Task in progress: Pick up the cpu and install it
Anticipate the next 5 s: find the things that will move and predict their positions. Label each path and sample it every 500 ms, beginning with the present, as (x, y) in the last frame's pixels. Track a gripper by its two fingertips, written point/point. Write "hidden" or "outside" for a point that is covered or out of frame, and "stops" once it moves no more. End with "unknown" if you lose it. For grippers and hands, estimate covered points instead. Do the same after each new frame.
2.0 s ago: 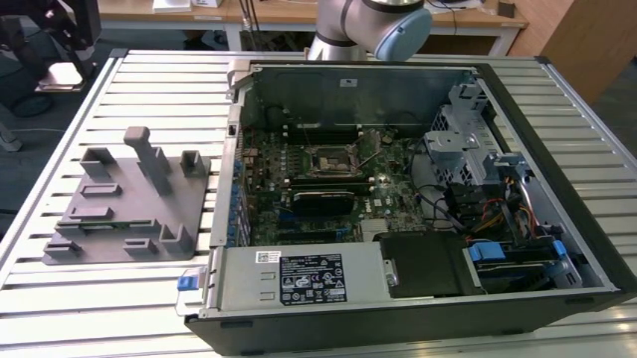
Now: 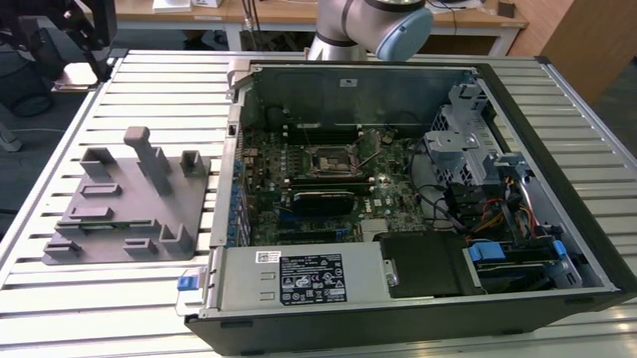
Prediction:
square silver CPU: (78, 77) (90, 77) (99, 77) (104, 77) (107, 77) (111, 77) (114, 77) (117, 77) (120, 77) stops
gripper: (115, 93)/(77, 93) (126, 93)/(88, 93) (134, 93)/(96, 93) (137, 93)/(99, 93) (141, 93)/(103, 93) (143, 93)/(106, 93) (147, 93)/(109, 93) (149, 93)/(112, 93) (151, 93)/(114, 93) stops

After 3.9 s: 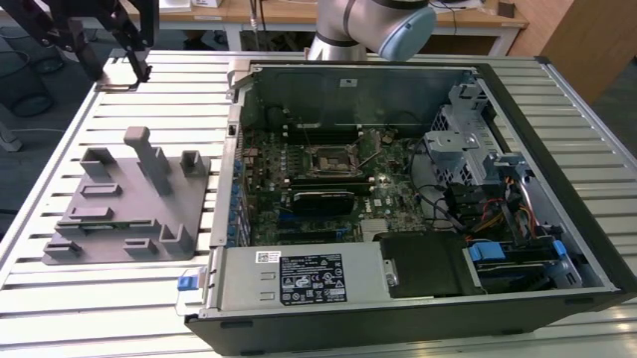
square silver CPU: (119, 77) (122, 77) (124, 77) (127, 77) (129, 77) (132, 77) (135, 77) (138, 77) (141, 77) (145, 77) (154, 77)
gripper: (151, 93)/(113, 93) (153, 93)/(115, 93) (155, 93)/(118, 93) (158, 93)/(120, 93) (160, 93)/(123, 93) (163, 92)/(126, 93) (166, 92)/(129, 93) (168, 92)/(130, 93) (170, 92)/(133, 93) (176, 92)/(138, 93) (184, 92)/(147, 93)

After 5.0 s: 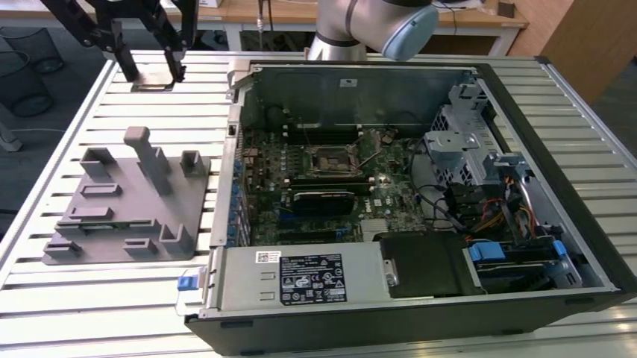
square silver CPU: (154, 77) (166, 77) (177, 77) (191, 77) (205, 77) (217, 77) (236, 76) (252, 72) (262, 69) (278, 66) (292, 66)
gripper: (184, 92)/(147, 93) (195, 92)/(158, 92) (206, 92)/(169, 92) (219, 92)/(182, 92) (231, 92)/(195, 92) (243, 92)/(207, 92) (261, 92)/(226, 92) (273, 88)/(238, 88) (282, 83)/(248, 83) (295, 80)/(261, 80) (311, 80)/(277, 80)

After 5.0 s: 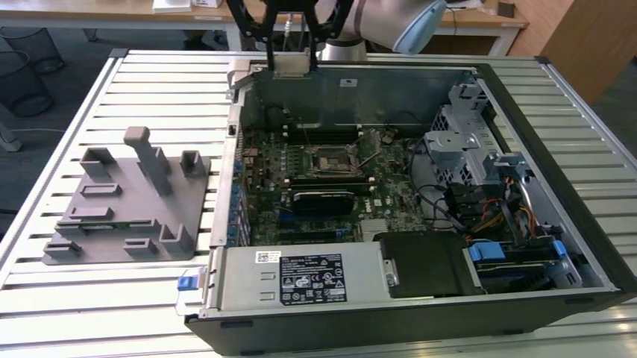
square silver CPU: (292, 66) (310, 66) (323, 67) (331, 68) (339, 68) (346, 68) stops
gripper: (311, 80)/(277, 80) (327, 80)/(295, 80) (339, 81)/(307, 81) (346, 81)/(314, 81) (356, 81)/(324, 81) (359, 81)/(327, 81) stops

